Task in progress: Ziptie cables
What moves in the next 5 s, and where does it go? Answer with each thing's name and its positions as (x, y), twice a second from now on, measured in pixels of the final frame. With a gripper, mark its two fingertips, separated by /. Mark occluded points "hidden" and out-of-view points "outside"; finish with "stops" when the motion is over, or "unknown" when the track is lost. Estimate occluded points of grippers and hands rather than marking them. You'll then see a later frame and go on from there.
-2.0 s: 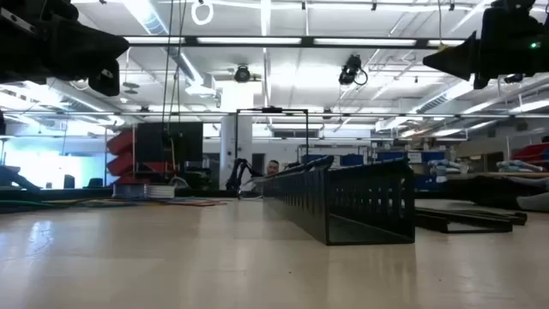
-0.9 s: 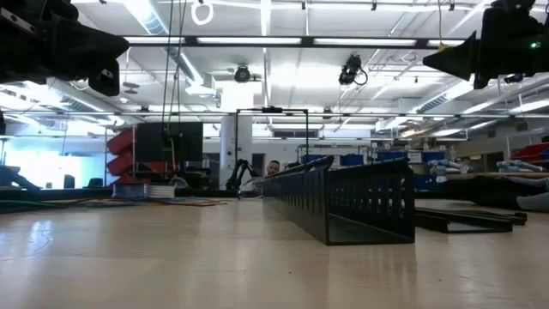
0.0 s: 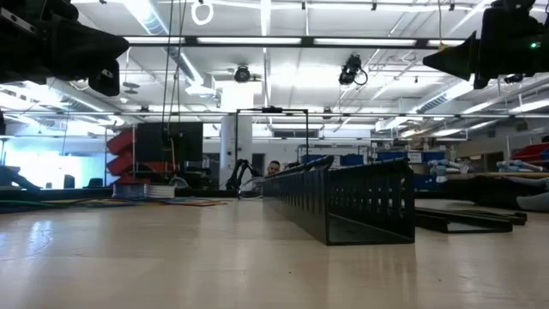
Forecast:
robot's left gripper: (126, 44)/(126, 44) (126, 44)/(126, 44) (126, 44)/(126, 43) (127, 45)/(127, 44) outside outside (203, 43)/(203, 35) (220, 83)/(219, 77) (236, 113)/(238, 113) (238, 113)/(241, 111) (238, 112)/(242, 108)
robot's right gripper: (424, 58)/(424, 58) (424, 58)/(424, 58) (424, 58)/(424, 58) (425, 53)/(425, 53) (428, 20)/(428, 21) (361, 37)/(361, 37) (321, 79)/(322, 81) (347, 127)/(348, 126) (389, 175)/(398, 172) (438, 179)/(449, 181) (478, 212)/(492, 213)

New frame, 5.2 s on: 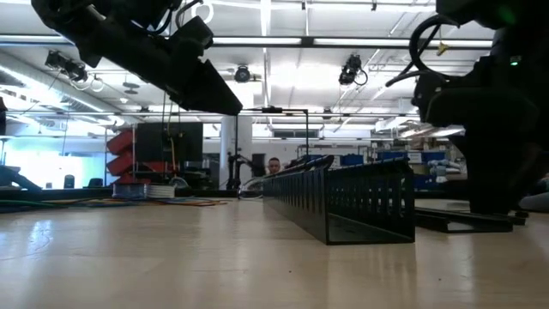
black zip tie: (468, 213) (459, 208) (392, 103) (343, 57) (360, 83) (412, 150) (417, 176) (426, 208) stops
black zip tie: (472, 213) (461, 209) (392, 107) (340, 64) (358, 89) (413, 151) (418, 180) (427, 209) stops
robot's left gripper: (239, 111)/(242, 108) (239, 112)/(242, 107) (243, 97)/(248, 88) (257, 59)/(255, 35) (253, 70)/(252, 48) stops
robot's right gripper: (484, 225)/(500, 224) (488, 215)/(489, 215) (426, 102)/(426, 102) (370, 62)/(370, 62) (431, 111)/(431, 111) (469, 160)/(469, 160) (460, 158)/(465, 159) (461, 162)/(463, 162) (487, 193)/(497, 193) (491, 210)/(500, 211) (498, 211)/(498, 211)

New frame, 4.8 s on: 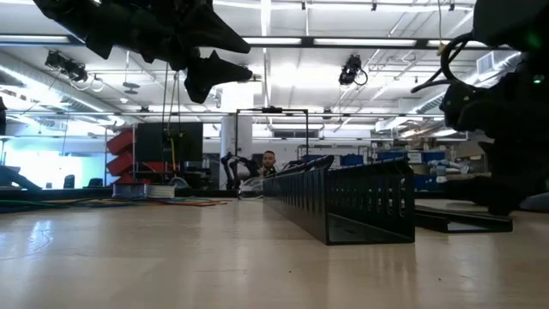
black zip tie: (426, 208) (425, 204) (425, 204) (425, 204) (415, 181) (367, 84) (309, 11) (274, 2) (273, 2) stops
robot's left gripper: (252, 73)/(250, 50) (254, 64)/(253, 41) (255, 62)/(252, 37) (254, 62)/(252, 37) (255, 61)/(252, 36) (254, 62)/(252, 37) (266, 8)/outside outside outside outside outside
robot's right gripper: (508, 218)/(509, 218) (441, 155)/(441, 155) (408, 165)/(410, 166) (407, 210)/(411, 206) (400, 190)/(400, 190) (395, 105)/(395, 105) (292, 8)/(292, 8) (272, 15)/(272, 15) (272, 21)/(272, 21) stops

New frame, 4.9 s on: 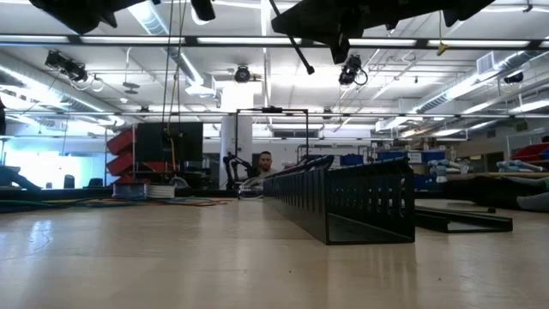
black zip tie: (273, 4) (272, 13) (271, 21) (263, 34) (253, 34) (253, 39) (268, 36) (276, 32) (275, 27) (278, 20) (278, 11)
robot's left gripper: outside outside outside outside outside outside outside (281, 1)/(281, 1) outside outside outside
robot's right gripper: (273, 25)/(273, 25) (273, 25)/(273, 25) (272, 24)/(273, 26) (271, 20)/(277, 37) (267, 11)/(273, 42) (268, 12)/(272, 44) (268, 12)/(272, 43) (267, 10)/(271, 42) (268, 20)/(273, 49) (268, 21)/(273, 47) (269, 33)/(274, 51)

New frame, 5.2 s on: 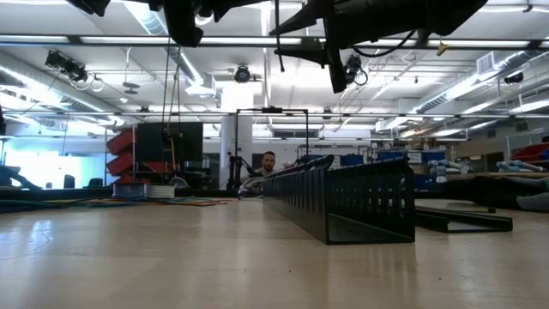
black zip tie: (277, 7) (276, 3) (273, 1) (272, 1) (271, 1) (271, 2) (269, 10) (266, 14) (263, 19) (259, 20) (257, 21)
robot's right gripper: (270, 34)/(274, 50) (270, 34)/(274, 47) (271, 33)/(274, 46) (270, 32)/(274, 45) (270, 31)/(274, 43) (272, 37)/(272, 37) (270, 16)/(270, 16) outside (266, 26)/(266, 26) (268, 19)/(268, 19) (268, 17)/(268, 17)

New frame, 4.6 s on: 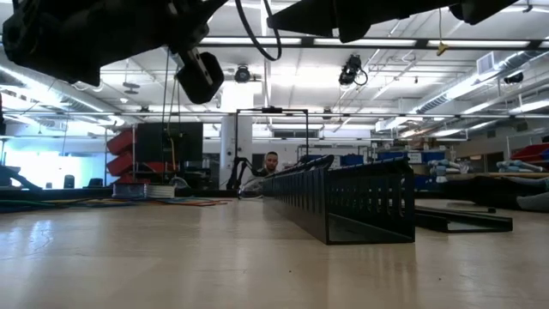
black zip tie: (258, 21) (257, 21) (258, 22) (259, 25) (258, 25) (259, 27) (260, 29) (260, 29) (260, 28) (258, 27) (259, 32)
robot's left gripper: outside outside outside outside outside outside (250, 2)/(250, 2) (252, 1)/(252, 1) (252, 5)/(252, 5) (249, 2)/(249, 2) (246, 0)/(246, 0)
robot's right gripper: (268, 19)/(268, 19) (268, 17)/(268, 17) (266, 19)/(266, 19) (266, 20)/(266, 20) (266, 23)/(266, 23) (266, 26)/(266, 26) (266, 25)/(266, 25) (266, 25)/(266, 25) (266, 24)/(266, 24) (266, 24)/(266, 24) (269, 31)/(269, 31)

